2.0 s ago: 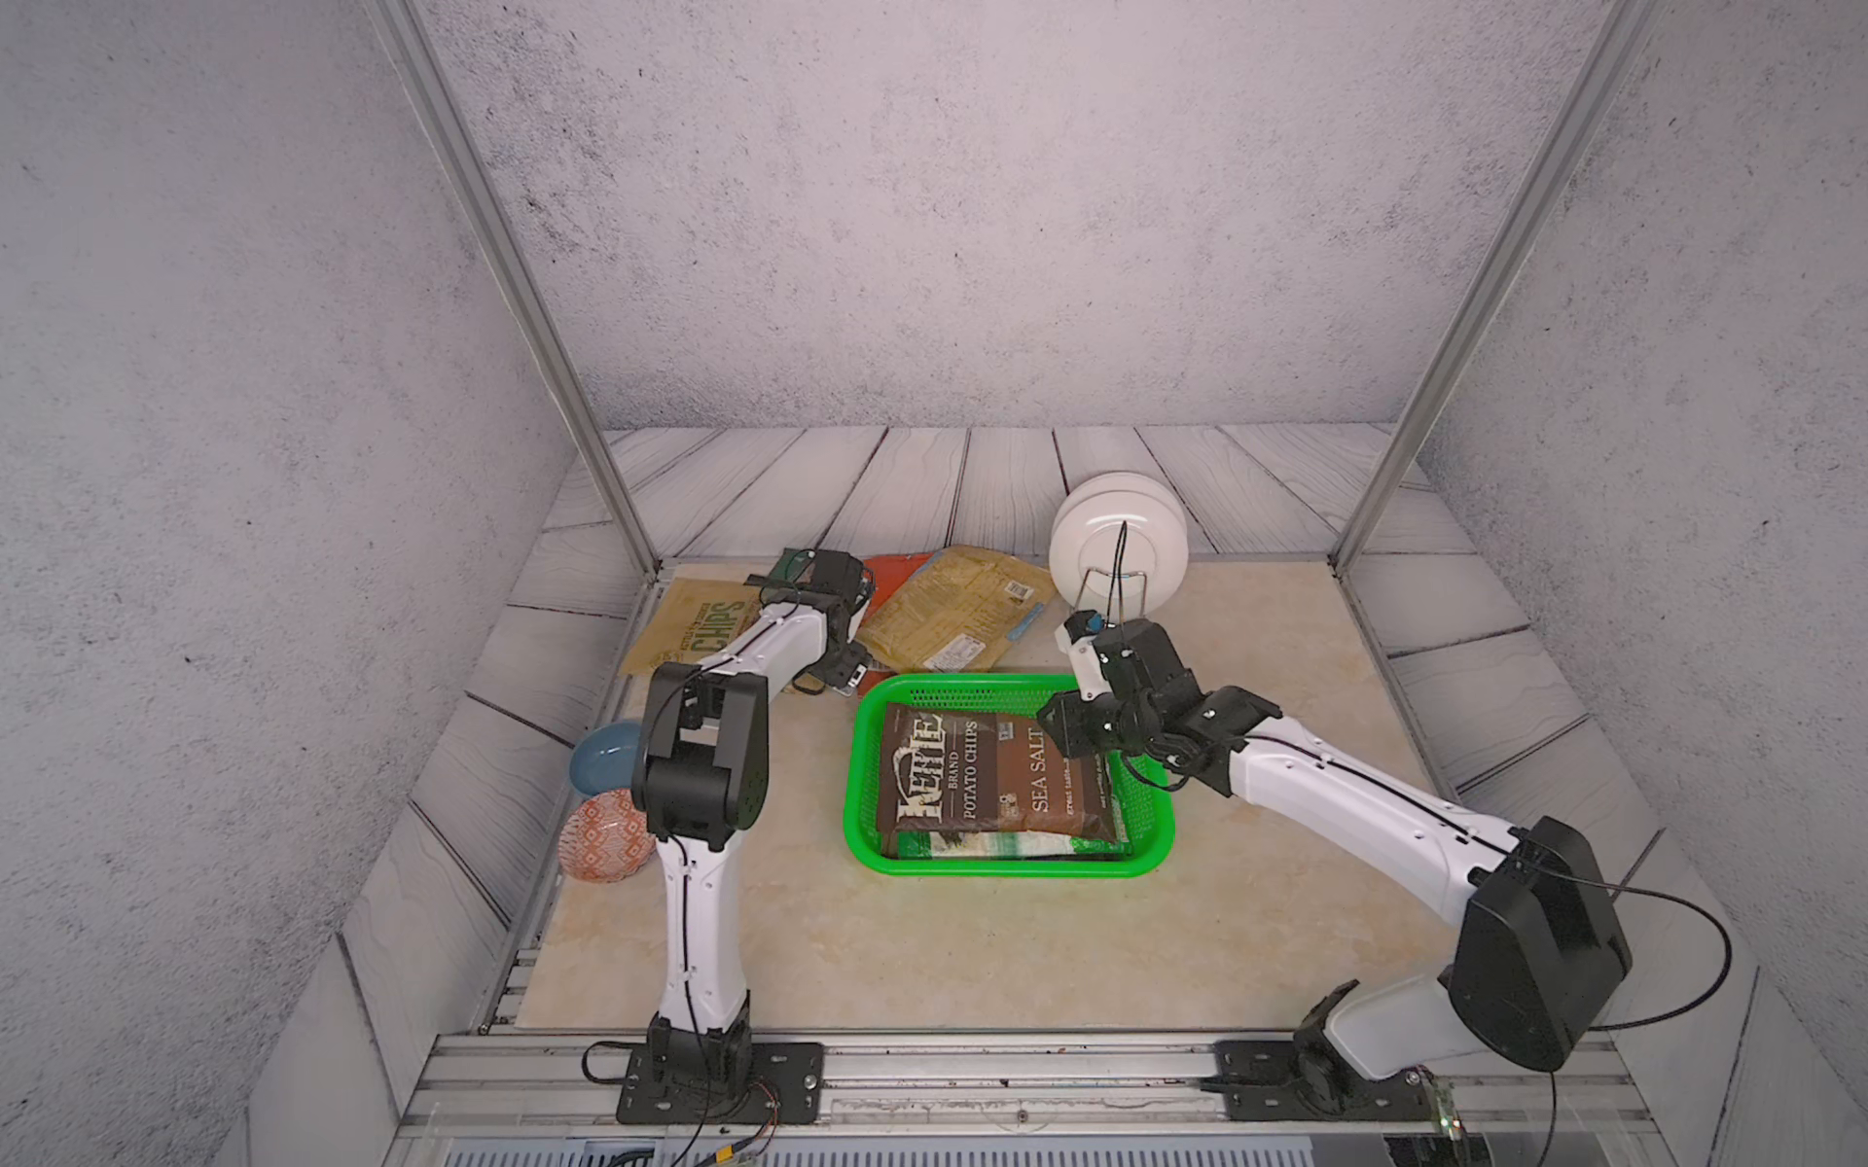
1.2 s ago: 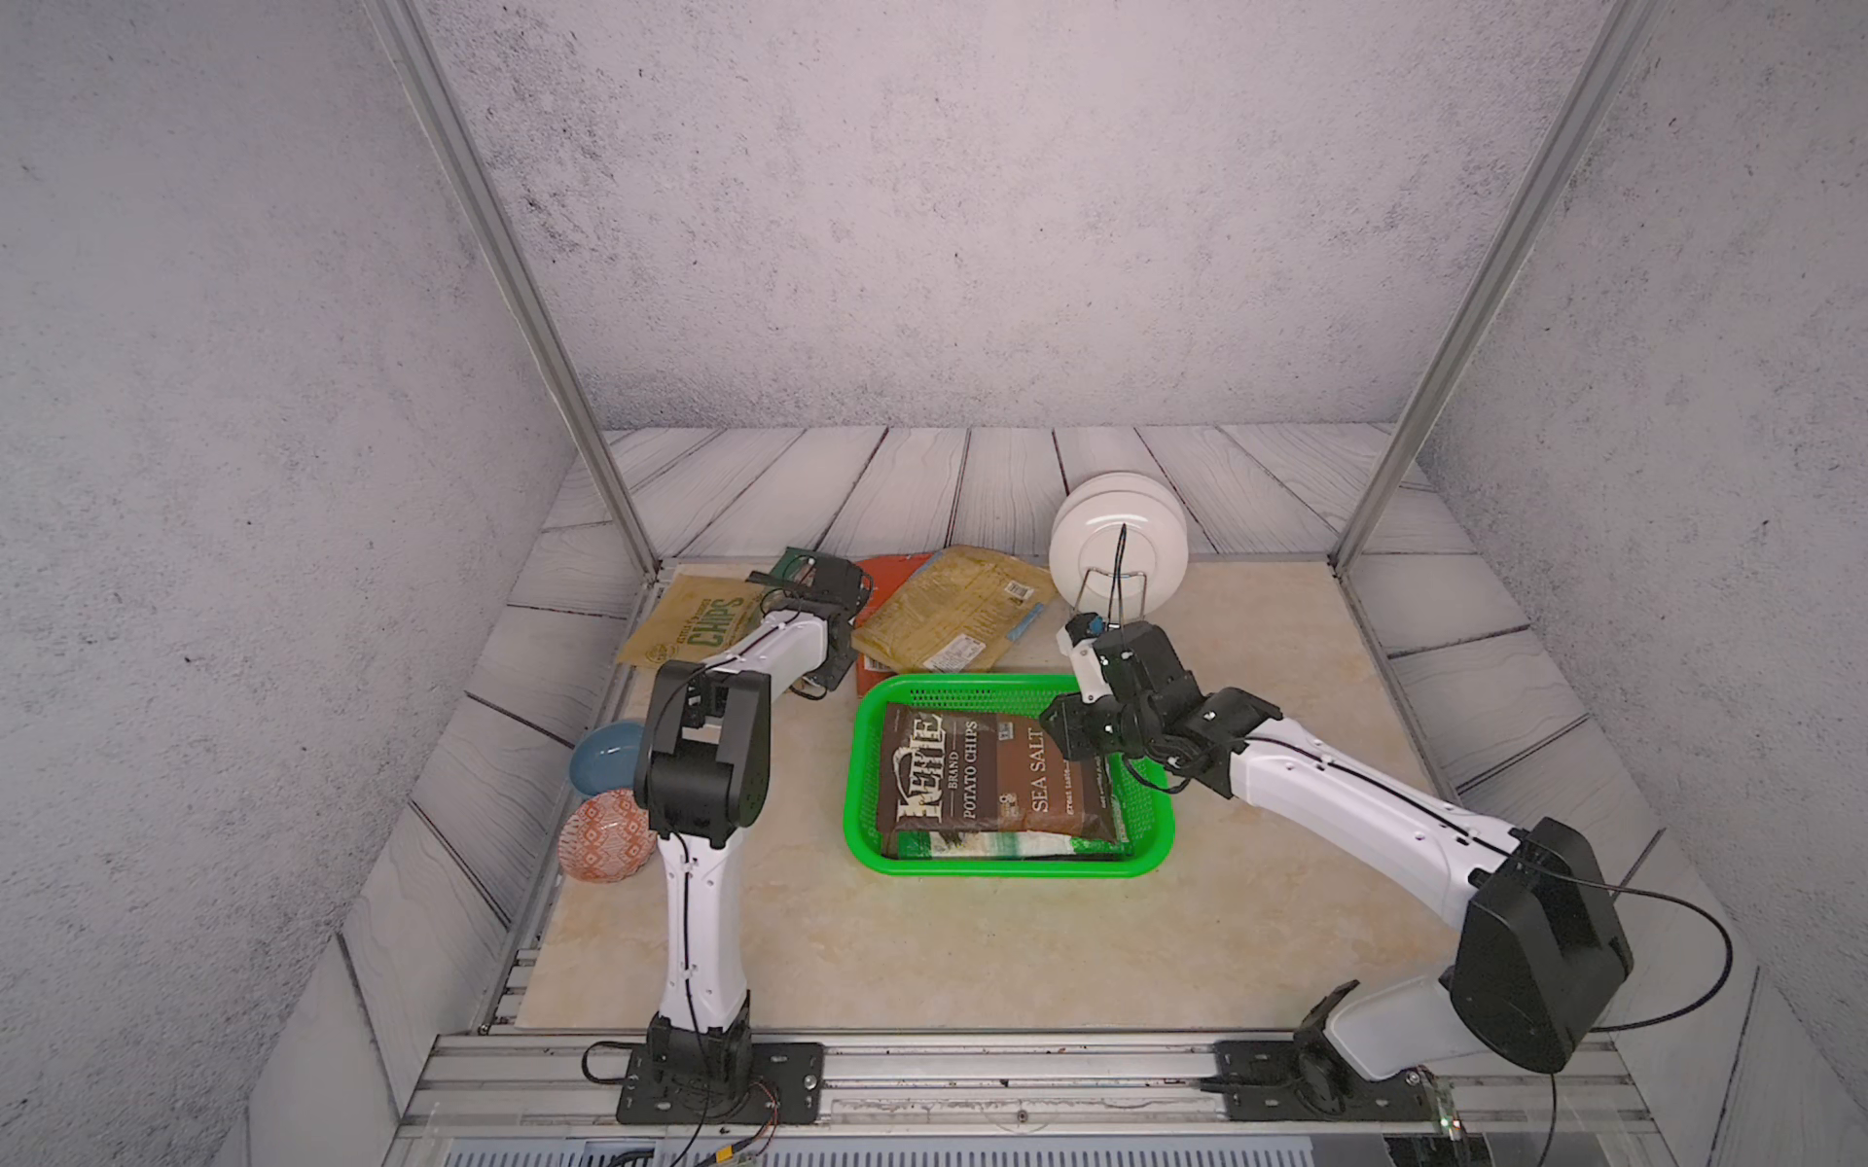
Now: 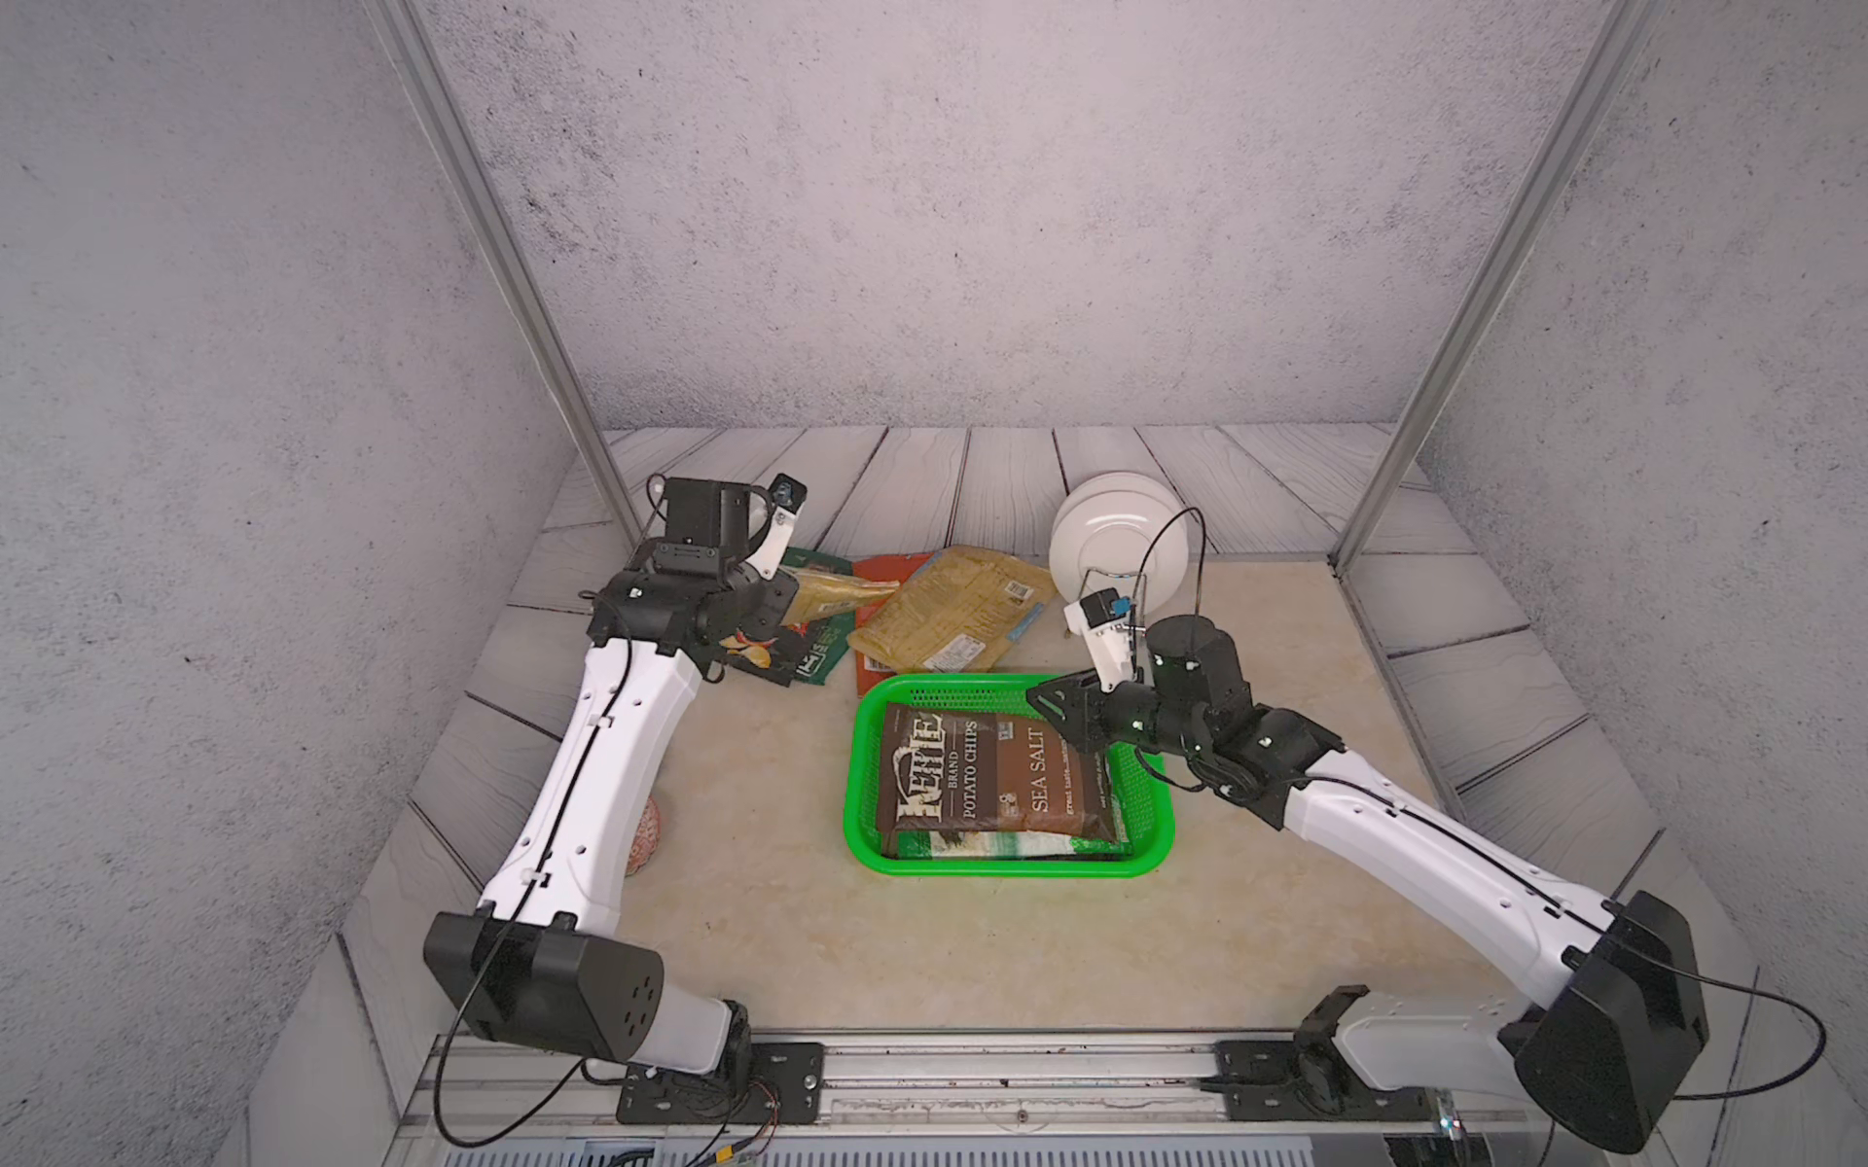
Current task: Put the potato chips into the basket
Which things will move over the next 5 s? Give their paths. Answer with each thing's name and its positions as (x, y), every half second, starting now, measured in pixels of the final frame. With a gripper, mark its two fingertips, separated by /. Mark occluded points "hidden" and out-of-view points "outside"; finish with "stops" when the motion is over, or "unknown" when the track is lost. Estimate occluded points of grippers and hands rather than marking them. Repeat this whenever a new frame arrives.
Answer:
tan and green chips bag: (814, 598) (882, 648) (911, 656) (930, 661) (976, 683) (1026, 694) (1060, 696) (1047, 700) (1031, 700) (1012, 717) (995, 773)
robot's left gripper: (755, 576)/(757, 578) (823, 613)/(826, 614) (853, 614)/(855, 616) (868, 619)/(870, 621) (796, 583)/(863, 613) (723, 706)/(796, 714) (723, 746)/(797, 750) stops
robot's right gripper: (1025, 696)/(1039, 691) (992, 689)/(1007, 673) (975, 707)/(989, 678) (985, 692)/(988, 687) (1048, 680)/(1053, 676) (1107, 698)/(1113, 695) (1075, 689)/(1082, 686) (1055, 707)/(1062, 704) (1022, 709)/(1029, 706) (1000, 721)/(1011, 717) (954, 771)/(987, 758)

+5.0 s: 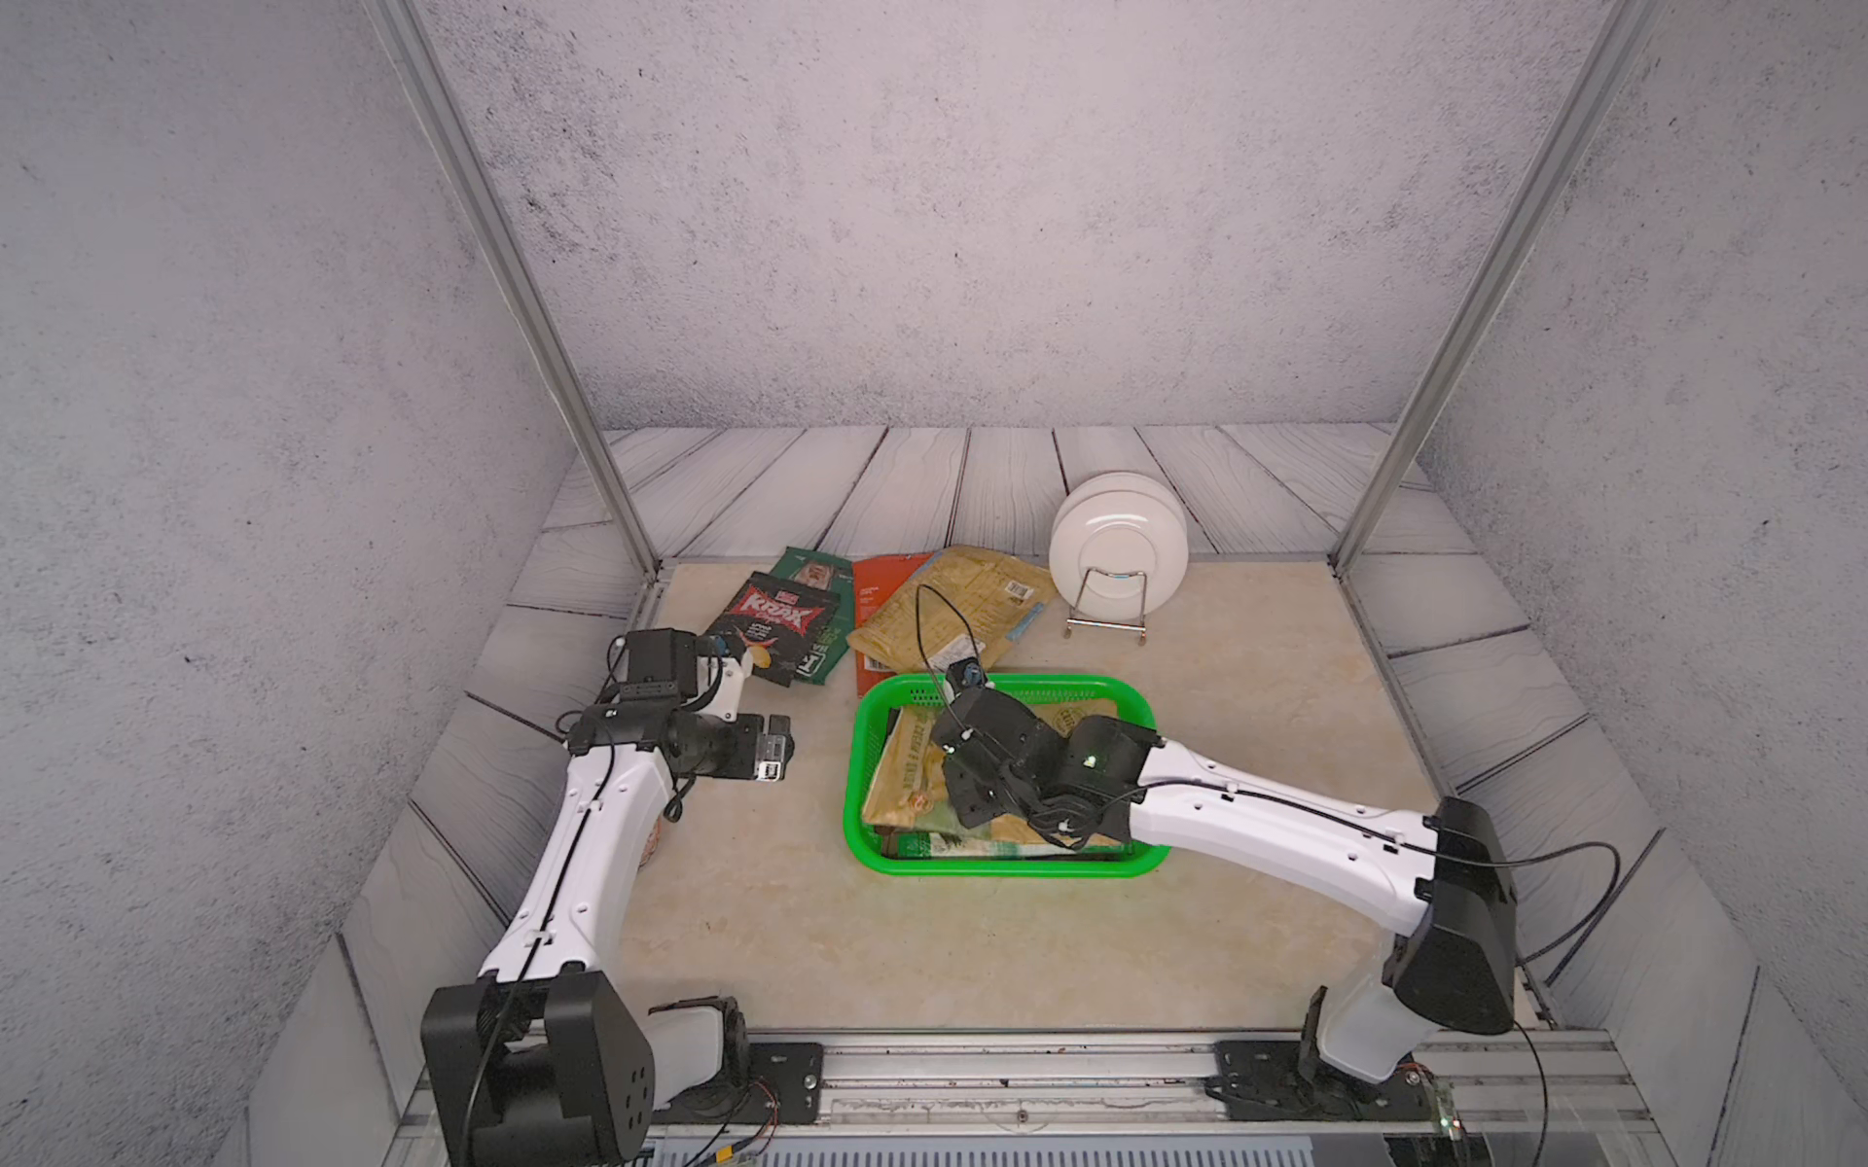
robot's left gripper: (715, 746)/(790, 749) (714, 745)/(789, 749) (706, 725)/(782, 735) (725, 669)/(786, 692) (763, 636)/(812, 667) (760, 644)/(791, 668) (747, 642)/(778, 667) (751, 654)/(764, 664) (734, 655)/(736, 656) (714, 619)/(716, 620) (726, 610)/(728, 612)
robot's right gripper: (954, 771)/(987, 758) (926, 762)/(946, 760) (953, 783)/(975, 784) (976, 750)/(999, 746) (984, 754)/(1008, 751) (987, 758)/(1011, 754) (989, 751)/(1011, 747) (989, 750)/(1009, 747) (989, 747)/(1009, 744) (1001, 746)/(1021, 743) (1011, 739)/(1031, 735)

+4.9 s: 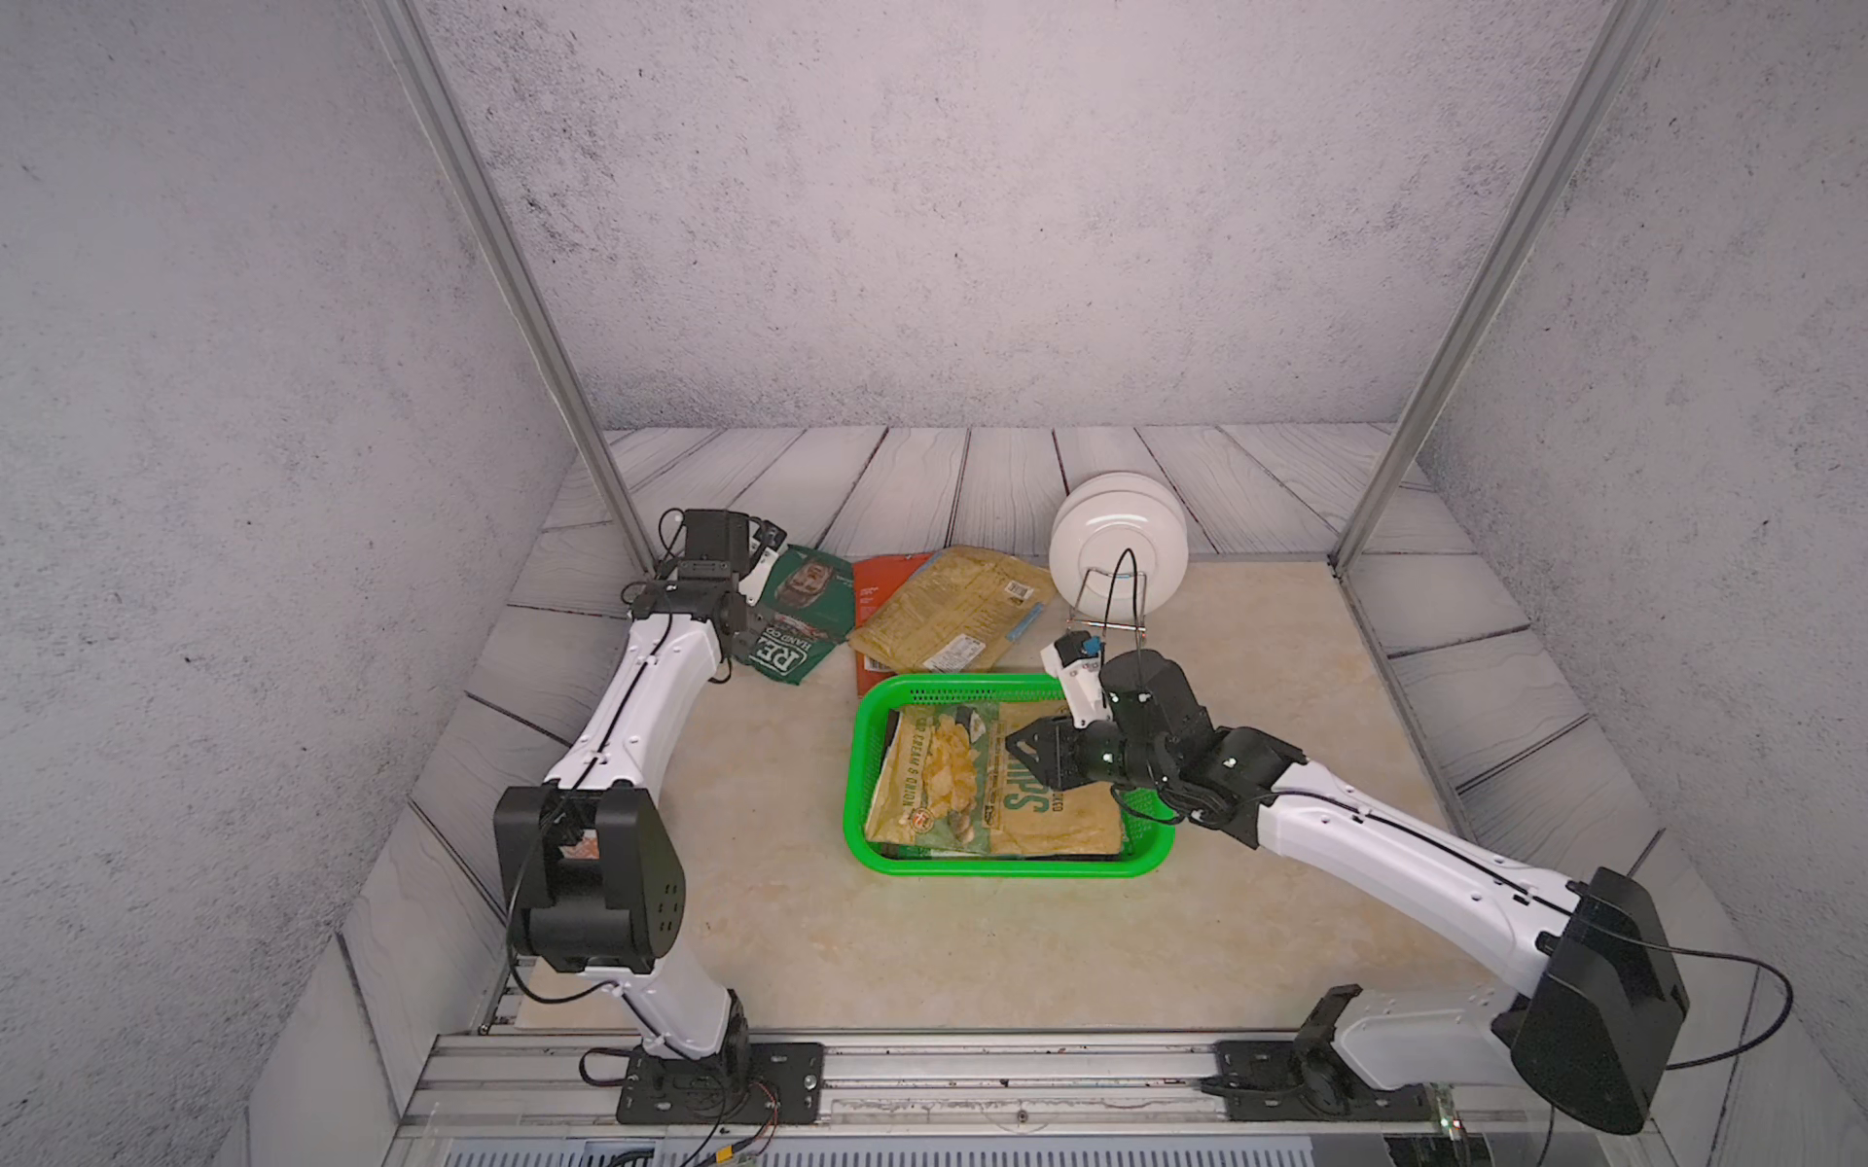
black Krax chips bag: (738, 595) (883, 646) (1024, 724) (1089, 738) (1068, 782) stops
robot's left gripper: (719, 612)/(721, 613) (808, 612)/(811, 614) (947, 680)/(948, 682) (1026, 692)/(1028, 694) (1015, 760)/(1027, 777) (977, 800)/(999, 865) (846, 672)/(891, 705) (816, 632)/(861, 647) (838, 619)/(879, 626) (857, 636)/(895, 637) (855, 636)/(901, 635)
robot's right gripper: (1007, 742)/(1027, 738) (1076, 721)/(1100, 718) (1191, 727)/(1219, 730) (1213, 740)/(1241, 744) (1163, 747)/(1191, 749) (1084, 781)/(1111, 782) (1047, 782)/(1072, 782) (1046, 761)/(1070, 759) stops

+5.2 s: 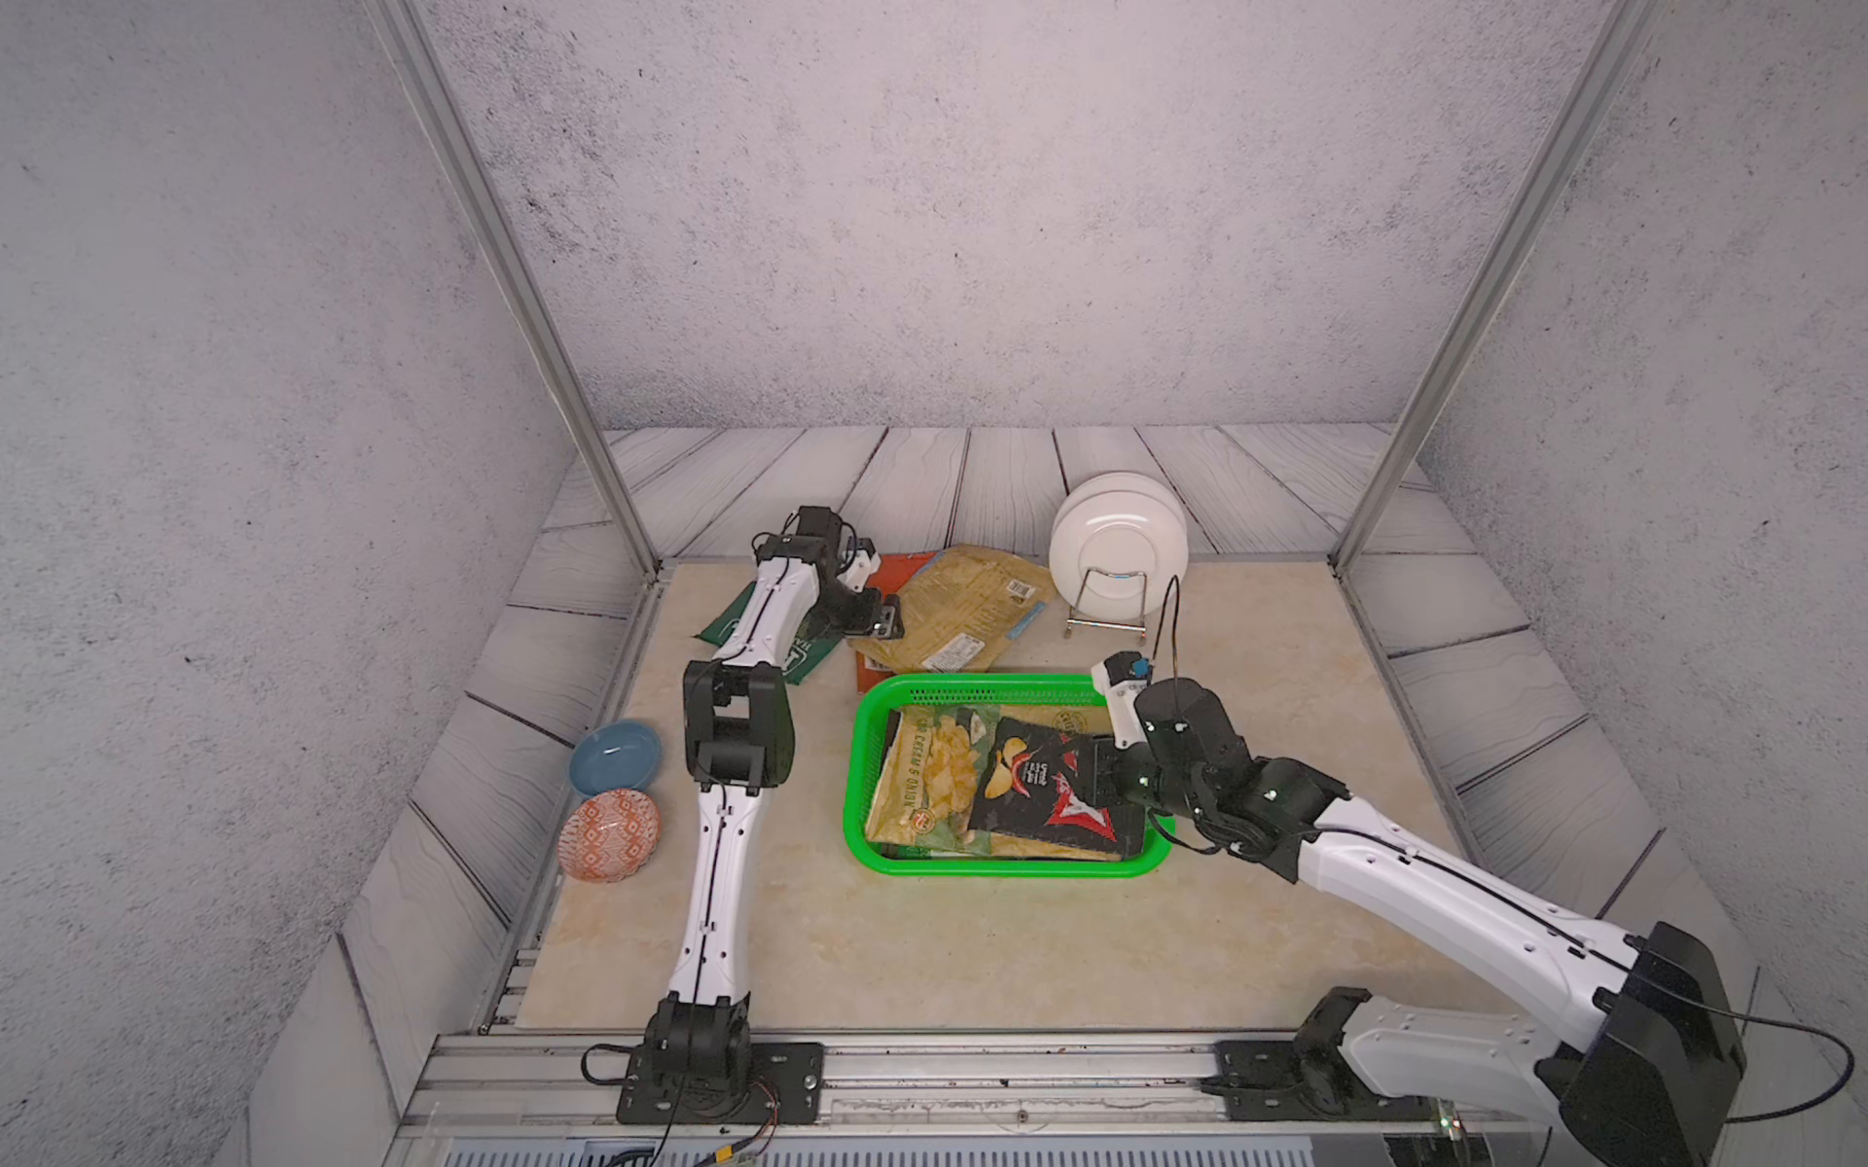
tan and blue chips bag: (954, 613) (960, 613) (954, 613) (929, 615) (896, 619) (896, 619) (896, 619) (896, 617) (884, 588) (867, 546) (931, 597)
robot's left gripper: (853, 632)/(903, 633) (869, 630)/(897, 634) (874, 631)/(875, 631) (840, 567)/(841, 567) (832, 539)/(856, 543) (809, 609)/(858, 617) (811, 626)/(858, 634) (823, 627)/(843, 630) (813, 600)/(818, 601) (808, 531)/(814, 535) (853, 533)/(856, 539)
robot's right gripper: (1054, 753)/(1078, 751) (1054, 753)/(1079, 750) (1054, 754)/(1079, 751) (1054, 754)/(1079, 751) (1045, 750)/(1069, 747) (1045, 750)/(1069, 747) (1045, 750)/(1069, 747) (1045, 751)/(1070, 748) (1046, 753)/(1070, 750) (1063, 746)/(1088, 743) (1140, 726)/(1163, 726)

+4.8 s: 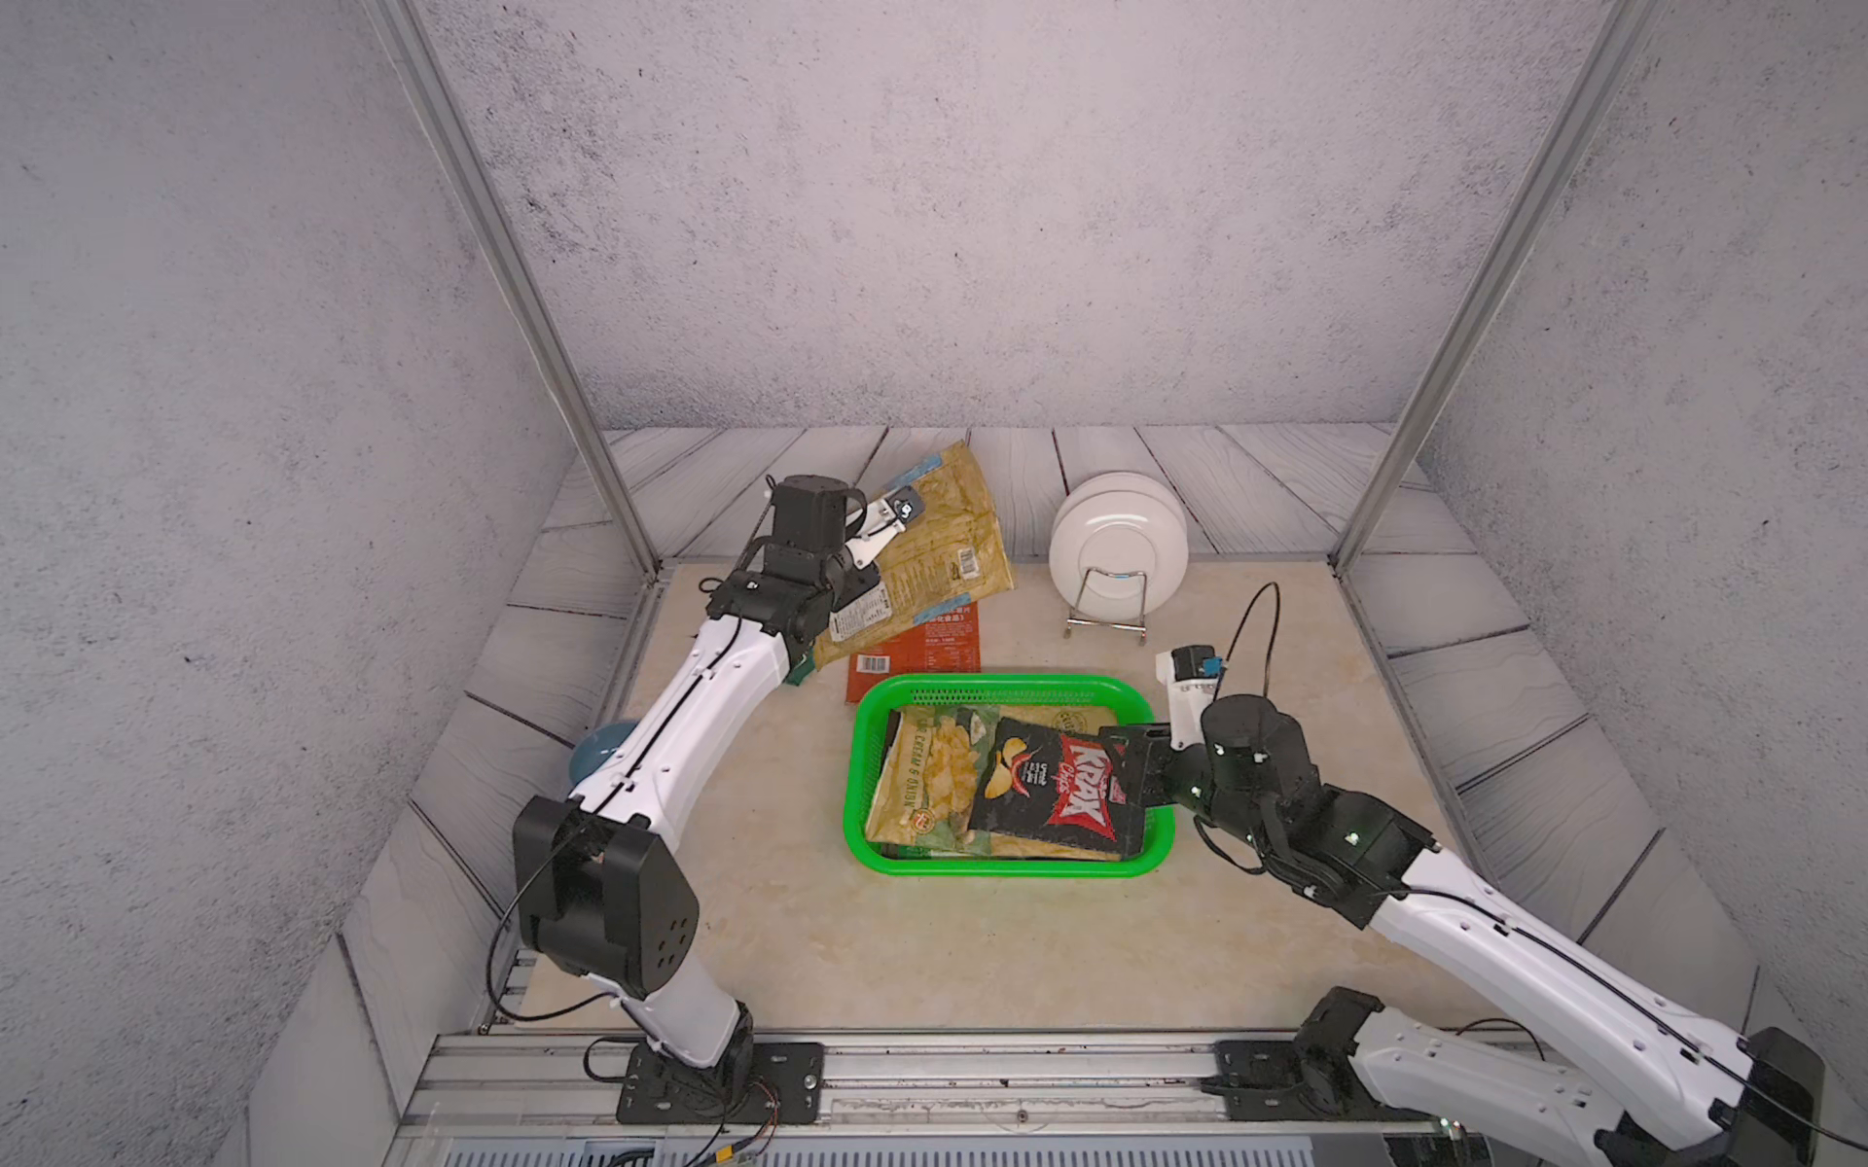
tan and blue chips bag: (908, 554) (958, 646) (988, 725) (997, 753) (998, 753) (996, 755) (1000, 760) (1038, 729) (1036, 686) (1021, 663) (1007, 659)
robot's left gripper: (839, 531)/(843, 536) (900, 577)/(903, 584) (938, 674)/(938, 681) (949, 682)/(949, 689) (951, 681)/(951, 689) (951, 680)/(952, 687) (952, 674)/(953, 681) (905, 587)/(943, 664) (765, 633)/(834, 662) (756, 749)/(820, 751) (750, 748)/(816, 750)
robot's right gripper: (1101, 731)/(1129, 730) (1139, 732)/(1193, 726) (1098, 671)/(1153, 654) (1013, 646)/(1050, 635) (994, 675)/(1023, 666) (996, 690)/(1016, 681) (1009, 692)/(1019, 687) (1037, 676)/(1040, 674) (1032, 657)/(1034, 654) (1014, 625)/(1016, 622) (1001, 635)/(1003, 631)

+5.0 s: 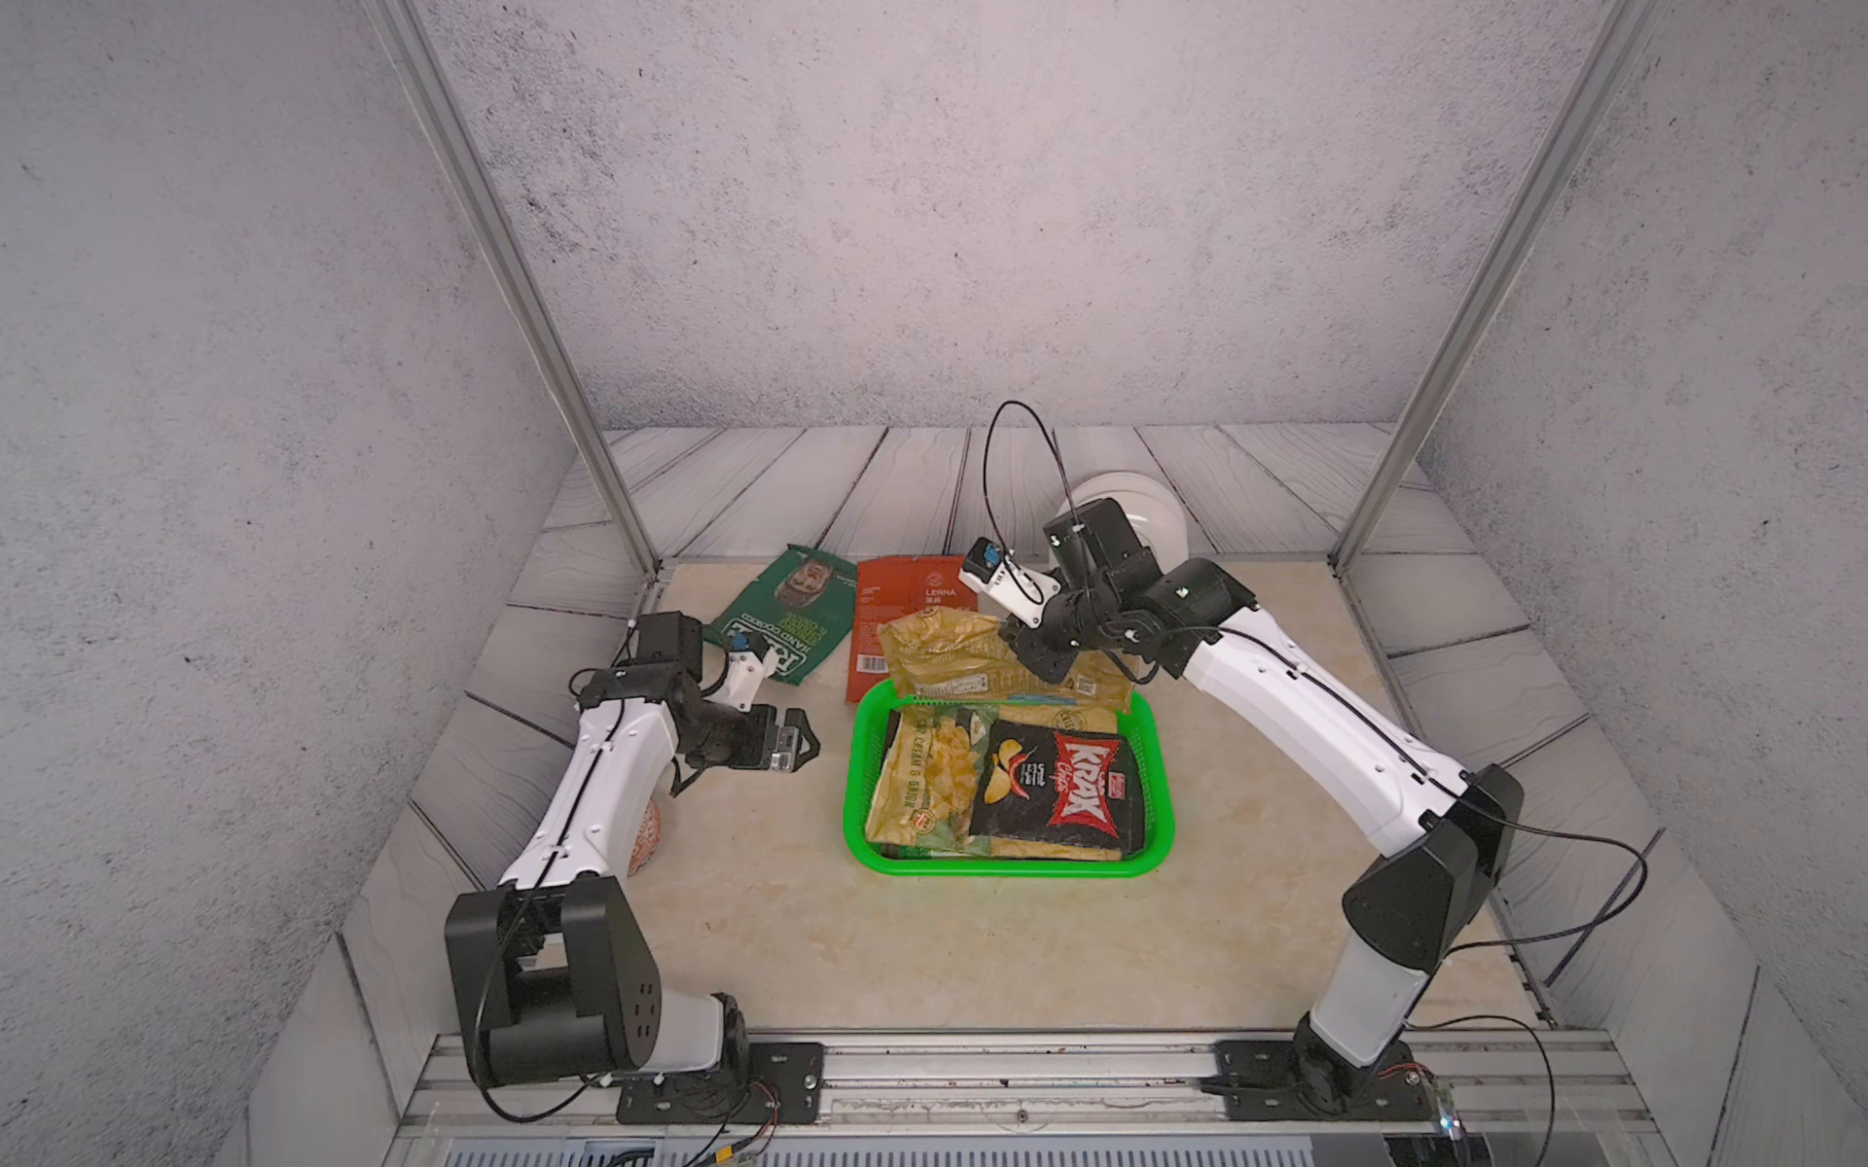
tan and blue chips bag: (1007, 659) (998, 683) (1001, 741) (999, 771) stops
robot's left gripper: (750, 748)/(816, 750) (748, 749)/(814, 750) (746, 749)/(812, 748) (747, 749)/(812, 748) (752, 736)/(812, 740) (775, 660)/(829, 675) (827, 641)/(874, 636) (849, 637)/(889, 621) (868, 631)/(887, 619) (873, 625)/(874, 624) (842, 573)/(843, 573)
robot's right gripper: (1001, 635)/(1003, 631) (986, 661)/(989, 658) (976, 727)/(991, 701) (987, 765)/(1008, 740) (982, 789)/(1007, 776) (991, 773)/(1019, 761) (997, 765)/(1025, 754) (1005, 771)/(1033, 760) (1011, 769)/(1040, 757) stops

